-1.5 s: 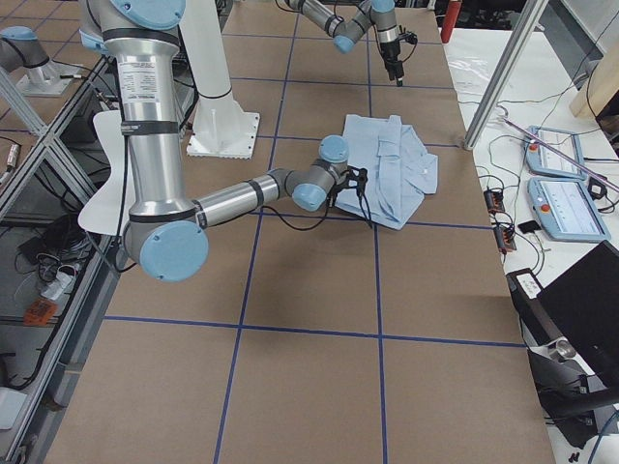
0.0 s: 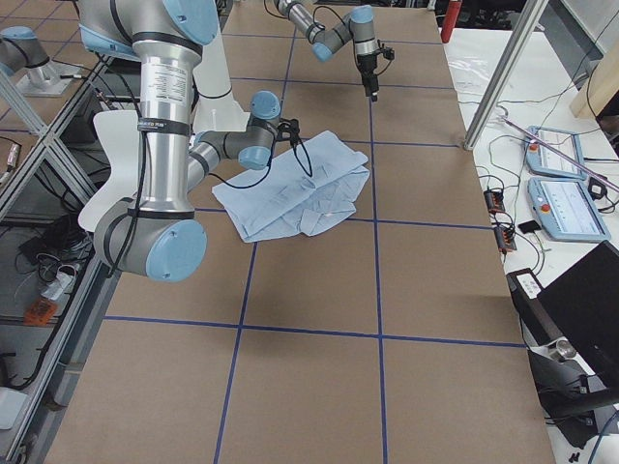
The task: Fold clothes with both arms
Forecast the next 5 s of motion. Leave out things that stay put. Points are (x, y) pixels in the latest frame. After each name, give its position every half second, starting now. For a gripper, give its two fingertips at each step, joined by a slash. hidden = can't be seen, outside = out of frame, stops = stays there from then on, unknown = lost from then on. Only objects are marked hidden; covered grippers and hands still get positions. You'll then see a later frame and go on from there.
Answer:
light blue shirt: (294, 187) (294, 187) (294, 187) (294, 187) (294, 187) (294, 187) (301, 183) (312, 177) (322, 171) (335, 164) (348, 157)
robot's left gripper: (369, 98)/(375, 103) (339, 118)/(346, 124) (323, 130)/(329, 136) (322, 132)/(327, 137) (322, 133)/(327, 138) (322, 134)/(326, 138) (323, 135)/(326, 138) (328, 135)/(328, 135) (352, 121)/(352, 121) (380, 111)/(380, 111) (405, 113)/(405, 113)
robot's right gripper: (267, 140)/(266, 163) (307, 132)/(305, 157) (314, 131)/(312, 156) (314, 131)/(312, 156) (314, 132)/(312, 157) (314, 132)/(312, 158) (314, 133)/(312, 159) (315, 136)/(313, 161) stops

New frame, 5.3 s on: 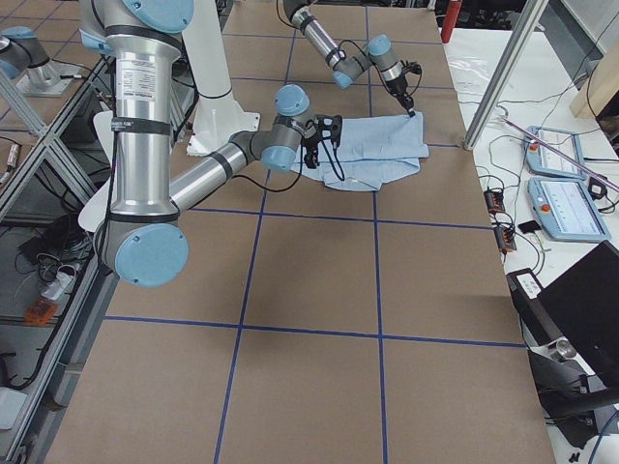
robot's left gripper: (412, 117)/(412, 117) (412, 114)/(415, 117) (405, 96)/(411, 101) (382, 80)/(386, 85) (362, 75)/(365, 78) (355, 78)/(359, 82) (352, 83)/(355, 87) (351, 83)/(355, 88) (350, 85)/(353, 89) (346, 88)/(349, 92) (345, 89)/(348, 93)
robot's right gripper: (320, 139)/(317, 164) (324, 136)/(321, 161) (327, 139)/(324, 163) (322, 134)/(321, 155) (313, 137)/(315, 153) (306, 145)/(310, 159) (302, 149)/(307, 162) (299, 150)/(304, 163) (299, 153)/(304, 166) (306, 157)/(312, 169) (307, 163)/(313, 175)

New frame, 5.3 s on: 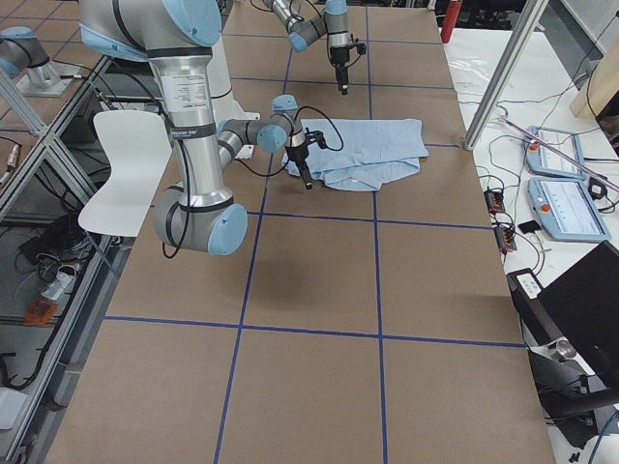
robot's left gripper: (342, 92)/(345, 96) (341, 93)/(344, 97) (341, 93)/(344, 97) (341, 94)/(344, 98) (342, 95)/(345, 99) (342, 96)/(345, 100) (342, 96)/(345, 100) (342, 96)/(345, 99) (342, 95)/(345, 99) (332, 99)/(336, 103) (302, 111)/(308, 118)
robot's right gripper: (303, 176)/(310, 189) (309, 183)/(316, 196) (329, 154)/(336, 167) (341, 149)/(349, 160) (341, 157)/(350, 167) (340, 163)/(349, 173) (345, 168)/(355, 177) (367, 187)/(378, 197) (371, 167)/(382, 179) (346, 159)/(354, 176) (327, 154)/(332, 173)

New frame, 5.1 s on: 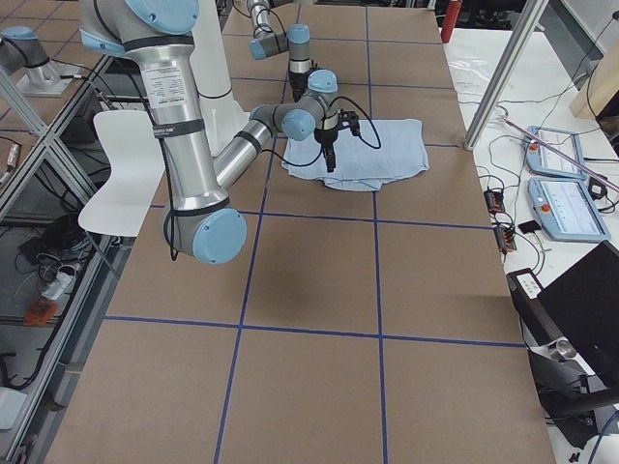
robot's left gripper: (300, 111)/(305, 119) (289, 117)/(293, 126) (292, 120)/(295, 127) (294, 121)/(297, 127) (296, 124)/(296, 124) (299, 122)/(299, 122) stops
robot's right gripper: (326, 153)/(331, 172) (323, 151)/(328, 170) (323, 151)/(328, 170) (323, 152)/(328, 171) (322, 148)/(325, 167) (312, 138)/(307, 156) (306, 144)/(292, 158) (303, 152)/(287, 164) stops

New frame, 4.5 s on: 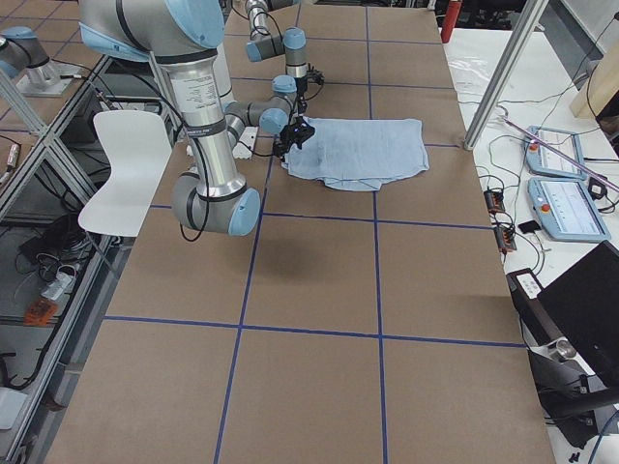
light blue shirt: (358, 152) (358, 152) (358, 152) (358, 152) (358, 152) (358, 152) (358, 152) (358, 152) (358, 152) (348, 150) (332, 147)
robot's left gripper: (301, 122)/(301, 122) (300, 122)/(301, 122) (300, 122)/(301, 122) (300, 122)/(300, 122) (300, 122)/(301, 122) (301, 122)/(301, 122) (301, 122)/(301, 122) (301, 122)/(301, 122) (301, 122)/(301, 122) (301, 120)/(301, 120) (290, 105)/(290, 105)
robot's right gripper: (299, 150)/(284, 161) (300, 154)/(285, 166) (299, 155)/(284, 167) (295, 156)/(280, 167) (295, 156)/(280, 167) (296, 159)/(284, 167) (295, 160)/(286, 166) (295, 159)/(287, 165) (291, 160)/(290, 161) (290, 152)/(289, 152) (277, 135)/(277, 135)

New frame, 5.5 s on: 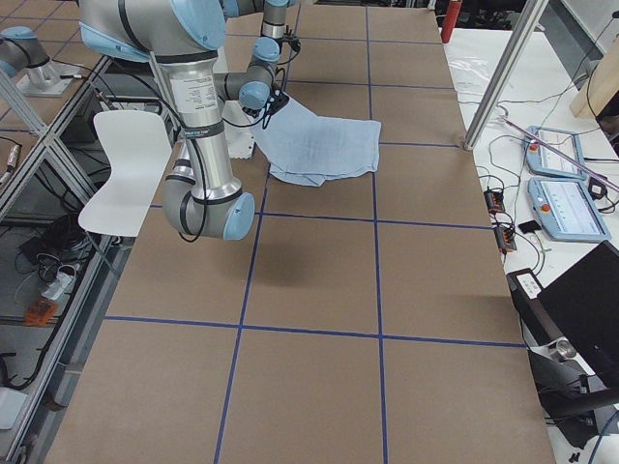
light blue shirt: (315, 144) (320, 146) (326, 148) (330, 148) (334, 148) stops
robot's left gripper: (269, 87)/(269, 87) (271, 85)/(271, 85) (308, 88)/(308, 88) (337, 96)/(337, 96) (352, 103)/(352, 103) (362, 110)/(362, 110) (363, 111)/(363, 111) (370, 103)/(375, 105) (377, 84)/(384, 90) (378, 54)/(381, 62) (377, 18)/(374, 27)
robot's right gripper: (256, 118)/(256, 118) (272, 120)/(272, 120) (309, 123)/(309, 123) (334, 129)/(334, 129) (348, 134)/(348, 134) (355, 140)/(355, 140) (359, 142)/(359, 143) (368, 137)/(362, 145) (371, 128)/(363, 146) (392, 161)/(391, 180) (393, 210)/(400, 233)

